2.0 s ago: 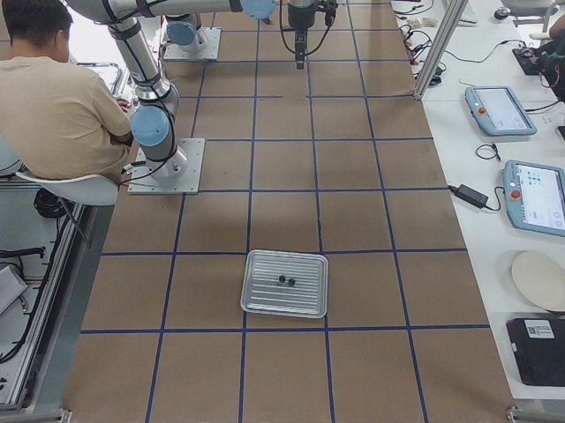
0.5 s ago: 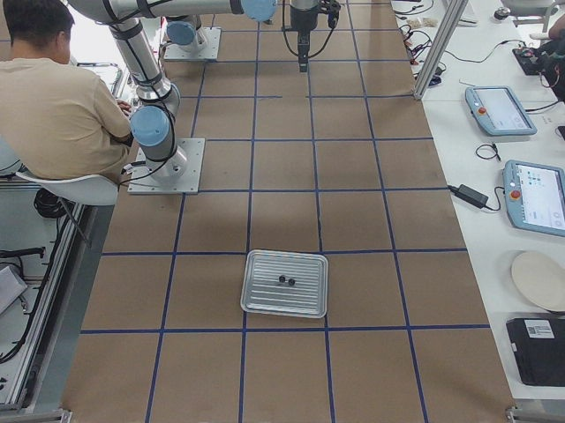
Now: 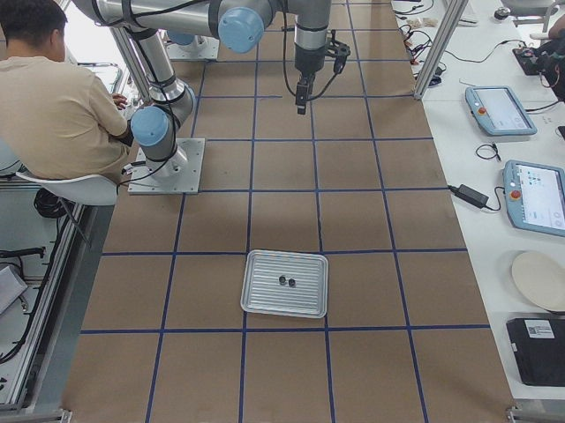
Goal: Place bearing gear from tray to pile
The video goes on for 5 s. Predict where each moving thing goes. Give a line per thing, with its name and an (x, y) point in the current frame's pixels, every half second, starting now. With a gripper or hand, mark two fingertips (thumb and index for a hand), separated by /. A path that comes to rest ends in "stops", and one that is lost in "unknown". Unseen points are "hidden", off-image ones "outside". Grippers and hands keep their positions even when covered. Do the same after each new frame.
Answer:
small black bearing gear: (282, 279) (282, 279) (282, 279) (282, 279) (282, 279) (282, 279) (280, 276) (279, 273) (282, 215) (286, 152) (296, 111)
human hand on the left: (119, 96)/(126, 101) (105, 83)/(112, 88) (91, 71)/(98, 76) (81, 62)/(87, 66) stops
robot's right gripper: (308, 95)/(302, 114) (293, 164)/(283, 189) (289, 245)/(277, 272) (285, 267)/(274, 292) (286, 267)/(275, 291) (286, 270)/(277, 290) (286, 276)/(283, 282) (288, 262)/(285, 269) (292, 205)/(288, 211) (292, 146)/(288, 150) (300, 104)/(295, 107)

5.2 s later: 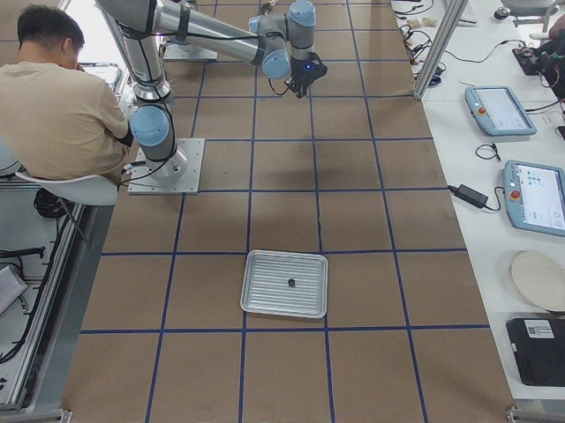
small black bearing gear: (299, 96) (304, 91) (309, 86) hidden hidden hidden hidden (310, 85) (310, 85) (310, 85) (313, 77)
human hand on the left: (78, 66)/(84, 71) outside outside outside (122, 100)/(127, 100) (93, 83)/(98, 78) (49, 63)/(49, 55) (14, 48)/(10, 38) (26, 54)/(22, 45) (37, 61)/(34, 52) (36, 60)/(34, 51)
robot's left gripper: outside outside outside outside (303, 7)/(305, 18) (306, 46)/(309, 58) (304, 67)/(308, 80) (307, 74)/(311, 86) (307, 77)/(311, 89) (308, 84)/(310, 88) (313, 71)/(314, 74)
robot's right gripper: (305, 91)/(300, 94) (308, 83)/(303, 85) (312, 83)/(300, 88) (322, 86)/(306, 96) (323, 119)/(309, 131) (315, 173)/(308, 193) (310, 228)/(308, 253) (301, 257)/(301, 282) (298, 265)/(298, 288) (293, 270)/(293, 292) (292, 274)/(292, 288)

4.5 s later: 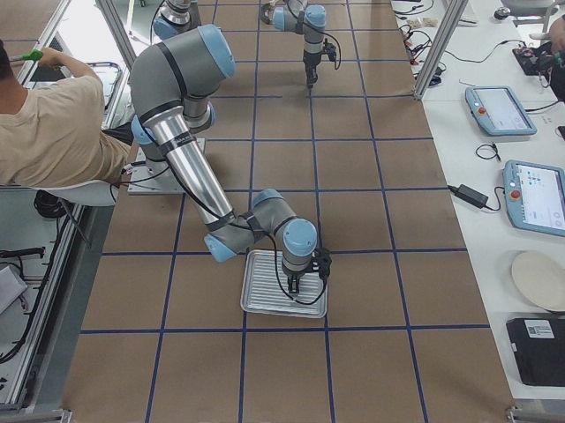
small black bearing gear: (310, 85) (313, 77) (312, 43) hidden hidden hidden hidden hidden hidden hidden hidden
small black bearing gear: (291, 282) (291, 282) (289, 268) (287, 229) (287, 174) (287, 120) (291, 99) (294, 94) stops
human hand on the left: (37, 61)/(34, 52) (36, 60)/(34, 51) (41, 62)/(39, 53) (39, 57)/(35, 49) (29, 45)/(23, 40) (19, 33)/(11, 31) (8, 24)/(4, 22) (3, 19)/(0, 18) outside outside outside
robot's left gripper: (308, 84)/(310, 87) (313, 71)/(314, 74) (316, 36)/(316, 39) (304, 13)/(303, 16) (298, 12)/(297, 15) (304, 5)/(301, 13) outside/(316, 6) (320, 0)/(319, 11) (317, 8)/(315, 19) (312, 31)/(311, 42) (301, 65)/(302, 78)
robot's right gripper: (293, 270)/(292, 292) (292, 274)/(292, 288) (291, 272)/(291, 279) (289, 217)/(286, 224) (281, 155)/(278, 159) (287, 114)/(283, 117) (294, 96)/(289, 98) (296, 92)/(290, 93) (308, 84)/(292, 89) (325, 80)/(308, 93) (324, 91)/(313, 107)

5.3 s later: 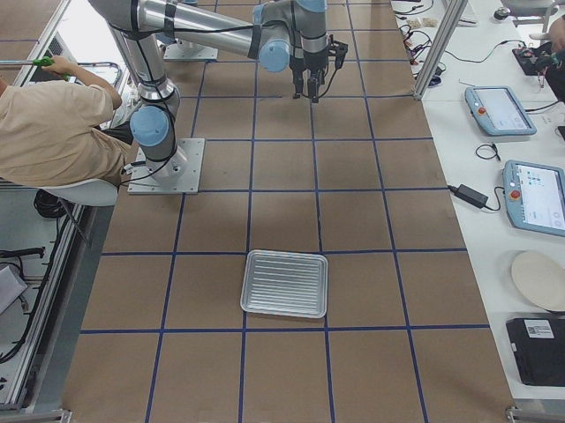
human hand on the left: (42, 68)/(45, 58) (20, 56)/(20, 48) (11, 47)/(8, 43) (9, 41)/(2, 39) (15, 36)/(8, 33) (26, 31)/(21, 27) (38, 25)/(35, 20) (51, 19)/(49, 13) (42, 23)/(41, 17) (21, 32)/(19, 28) (4, 41)/(0, 37)
robot's left gripper: (295, 82)/(297, 96) (291, 93)/(294, 104) (293, 95)/(295, 104) (295, 96)/(296, 100) (305, 64)/(306, 68) (307, 27)/(307, 31) (301, 15)/(300, 17) (298, 17)/(297, 20) (298, 17)/(297, 20) (305, 1)/(302, 11) outside/(309, 2)
robot's right gripper: (322, 87)/(316, 104) (315, 58)/(313, 76) (314, 56)/(312, 74) (313, 59)/(311, 77) stops

